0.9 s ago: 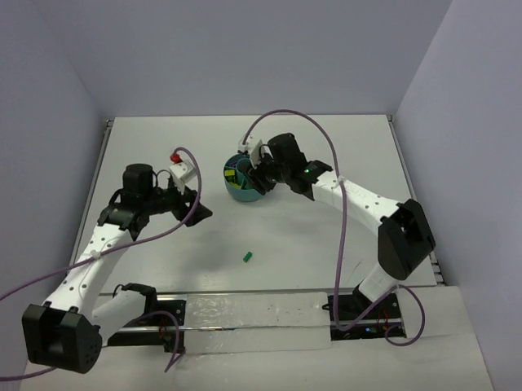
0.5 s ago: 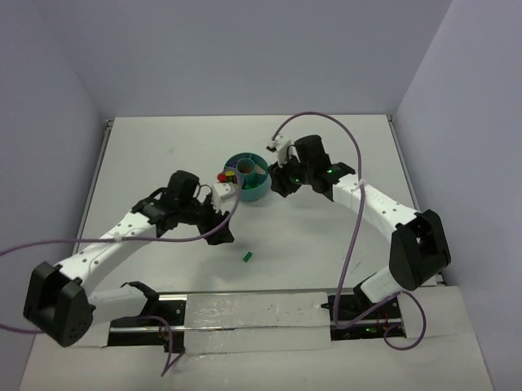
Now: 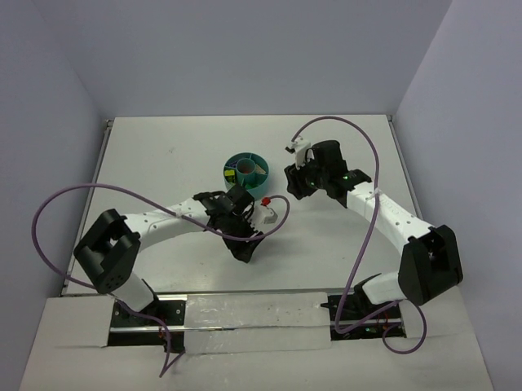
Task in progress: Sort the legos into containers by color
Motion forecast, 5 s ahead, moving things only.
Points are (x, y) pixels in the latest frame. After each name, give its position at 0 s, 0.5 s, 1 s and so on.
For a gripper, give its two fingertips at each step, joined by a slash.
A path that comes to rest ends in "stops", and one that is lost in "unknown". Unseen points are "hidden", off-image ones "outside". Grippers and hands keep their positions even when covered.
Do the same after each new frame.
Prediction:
robot's left gripper: (241, 248)/(249, 261) (241, 246)/(249, 257) (244, 251)/(251, 261) (246, 253)/(248, 256) (245, 217)/(246, 218) (243, 181)/(244, 182) (244, 178)/(245, 179) (248, 173)/(249, 174) (250, 176)/(251, 179) (250, 173)/(253, 181) (184, 138)/(202, 150)
robot's right gripper: (288, 189)/(298, 182) (289, 189)/(299, 181) (289, 189)/(299, 181) (289, 190)/(299, 182) (289, 190)/(299, 182) (288, 189)/(298, 181) (289, 185)/(299, 178) (289, 186)/(299, 178) (289, 184)/(299, 177) (289, 185)/(298, 178) (283, 180)/(304, 166)

